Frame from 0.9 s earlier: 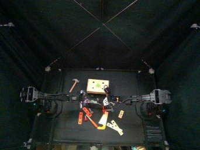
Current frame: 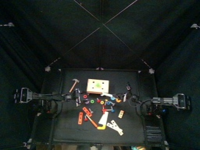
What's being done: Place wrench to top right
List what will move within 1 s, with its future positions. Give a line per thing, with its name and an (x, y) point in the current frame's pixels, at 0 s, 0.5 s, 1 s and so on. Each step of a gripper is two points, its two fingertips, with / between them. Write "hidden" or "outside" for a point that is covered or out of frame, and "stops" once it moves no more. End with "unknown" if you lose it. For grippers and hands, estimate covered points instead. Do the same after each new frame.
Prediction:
grey toy wrench: (108, 95) (117, 88) (122, 87)
robot's right gripper: (113, 95)/(113, 95) (121, 87)/(121, 87) (125, 88)/(126, 88)

